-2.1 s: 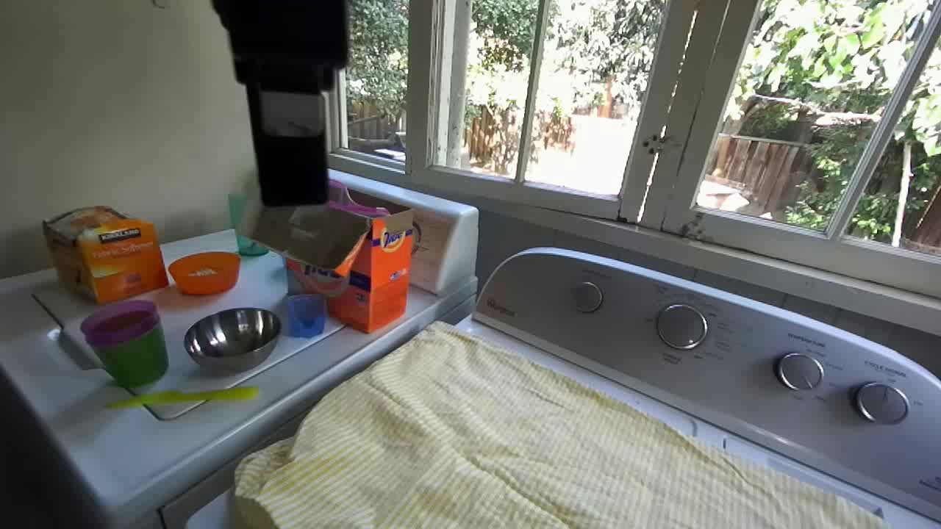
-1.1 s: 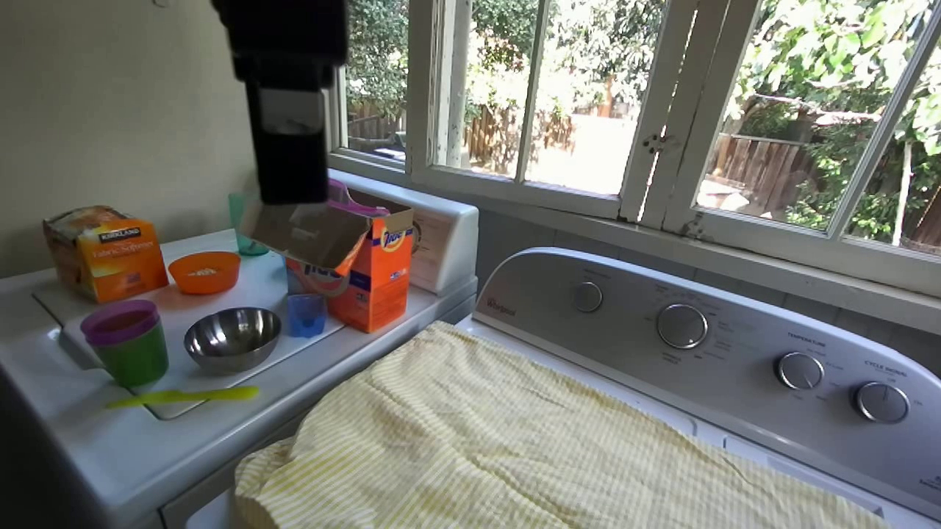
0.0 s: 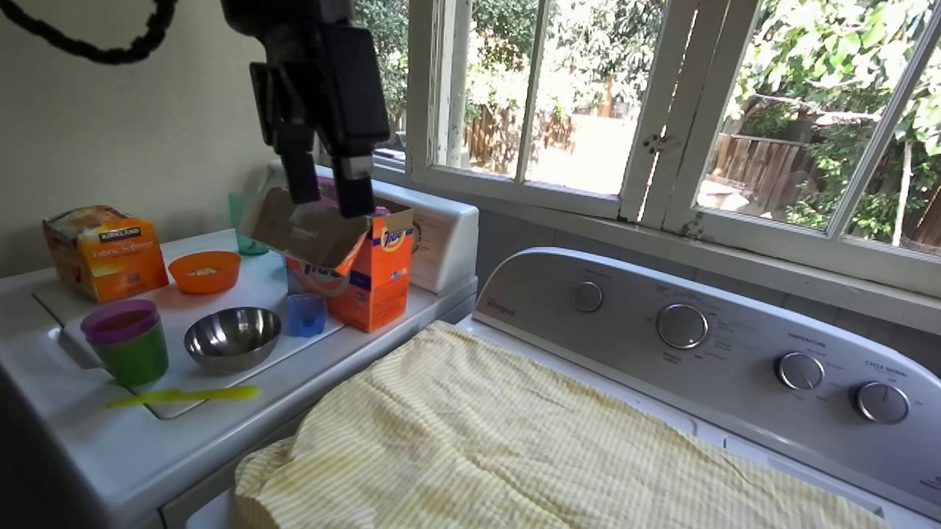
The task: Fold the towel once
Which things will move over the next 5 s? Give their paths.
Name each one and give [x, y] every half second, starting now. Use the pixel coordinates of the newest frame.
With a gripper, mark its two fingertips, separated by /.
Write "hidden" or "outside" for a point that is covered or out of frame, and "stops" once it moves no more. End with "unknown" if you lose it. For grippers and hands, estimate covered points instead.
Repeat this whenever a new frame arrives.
gripper: [358, 216]/[309, 205] [379, 231]/[331, 227] [385, 244]/[336, 239] [404, 301]/[355, 292] [408, 326]/[362, 316] [415, 322]/[369, 317] [403, 337]/[361, 331] [408, 356]/[368, 349] [407, 371]/[367, 364] [410, 382]/[376, 378] [396, 376]/[384, 375]

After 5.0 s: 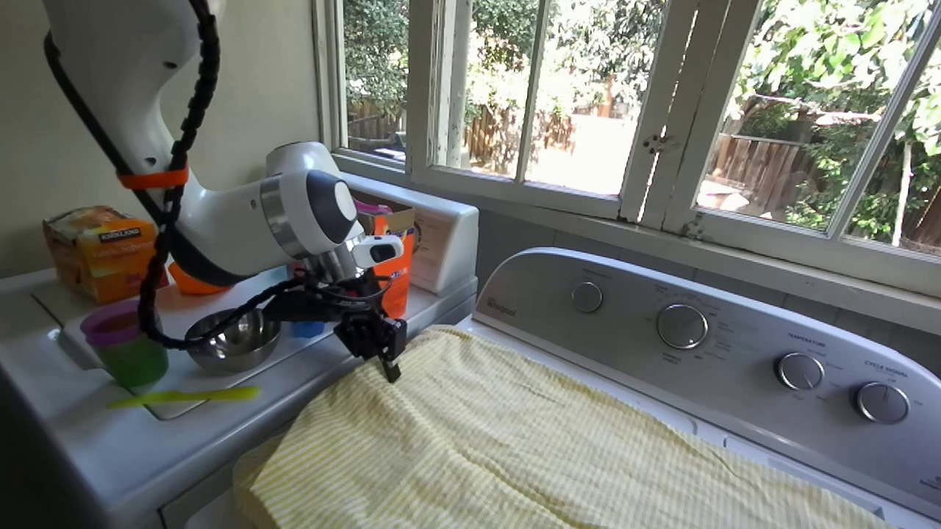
yellow striped towel: [507, 454] [503, 450] [488, 438] [458, 416] [441, 402] [447, 395] [474, 401] [506, 409] [538, 417] [558, 429] [571, 455]
gripper: [396, 376]/[384, 375] [401, 348]/[400, 348] [385, 298]/[384, 298] [350, 229]/[348, 228] [334, 194]/[332, 193] [393, 152]/[391, 151] [483, 154]/[480, 154] [601, 205]/[599, 205] [628, 214]/[626, 214] [699, 260]/[696, 260] [711, 367]/[708, 366]

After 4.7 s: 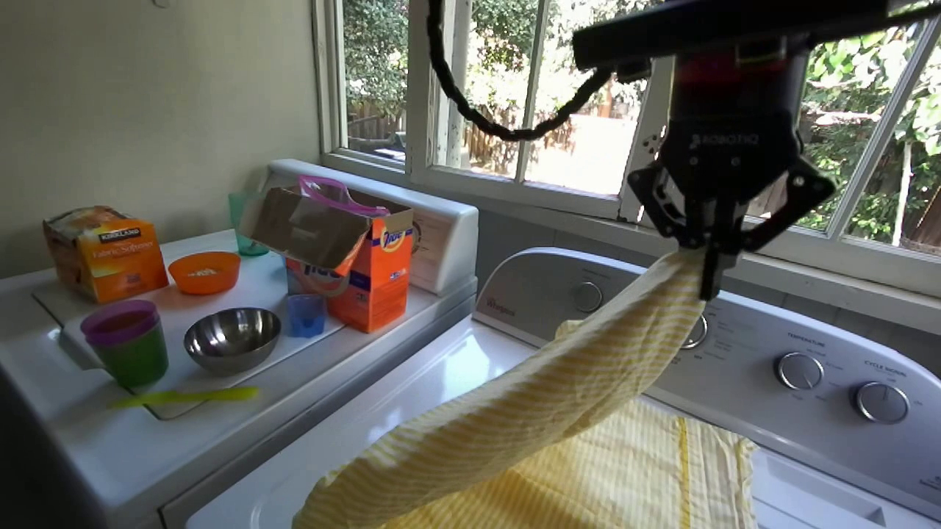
yellow striped towel: [566, 433] [573, 465] [585, 469] [580, 473] stops
gripper: [707, 298]/[704, 297] [736, 395]/[733, 394] [789, 457]/[786, 456] [791, 510]/[788, 509] [795, 526]/[776, 517] [788, 437]/[699, 397] [729, 403]/[637, 360] [674, 411]/[597, 371] [620, 446]/[563, 409] [608, 469]/[558, 433] [598, 473]/[565, 449]

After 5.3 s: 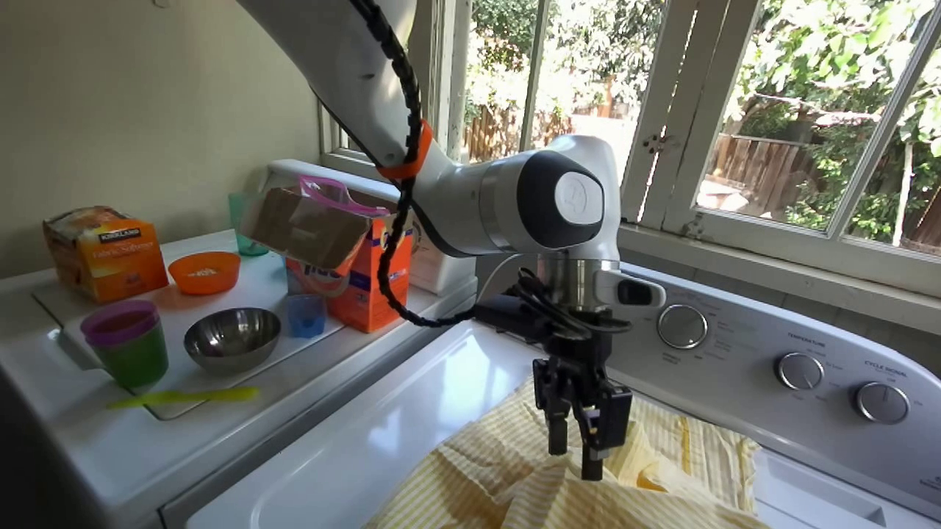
gripper: [592, 478]/[559, 454] [583, 478]/[571, 469] [597, 468]/[596, 467] outside outside outside outside outside [752, 520]/[675, 443] [688, 471]/[644, 401] [636, 461]/[619, 394]

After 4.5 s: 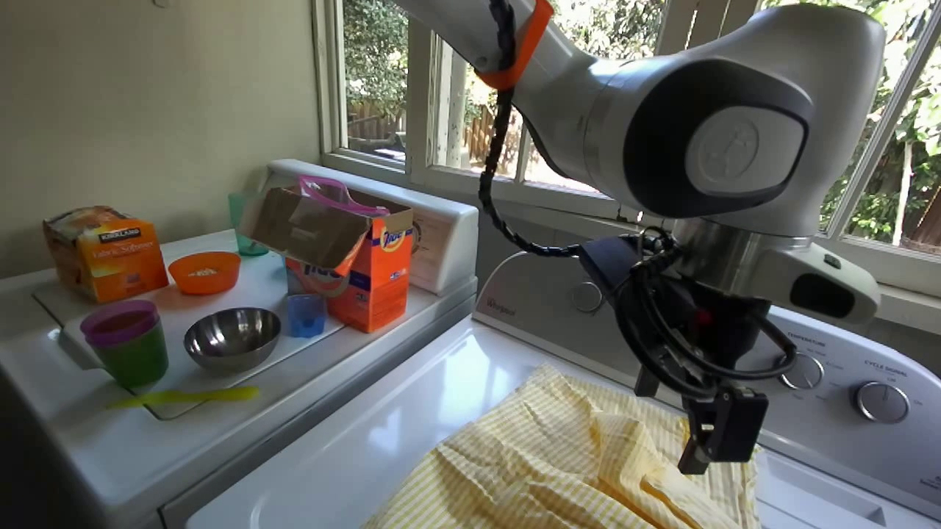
gripper: [689, 471]/[644, 401] [634, 462]/[619, 395] [661, 489]/[665, 419] [674, 487]/[677, 418] [671, 508]/[679, 439] [676, 502]/[683, 456] [682, 504]/[689, 460] [689, 501]/[697, 458] [663, 509]/[673, 467] [658, 518]/[669, 473] [669, 502]/[673, 484]

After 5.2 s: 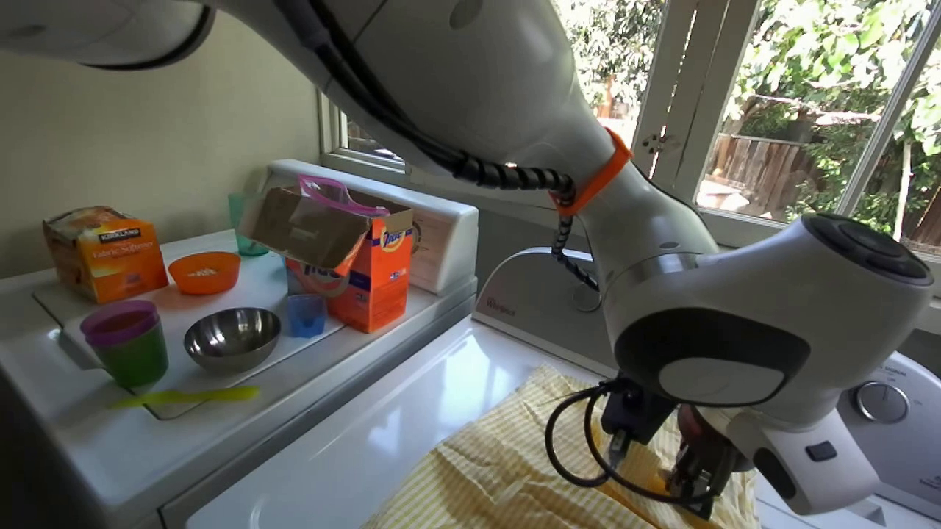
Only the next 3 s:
yellow striped towel: [579, 475] [590, 470] stops
gripper: [672, 496]/[674, 486] [720, 432]/[720, 430] [743, 376]/[743, 374] [745, 418]/[745, 416] [767, 439]/[766, 411] [734, 388]/[723, 323] [685, 347]/[644, 284]

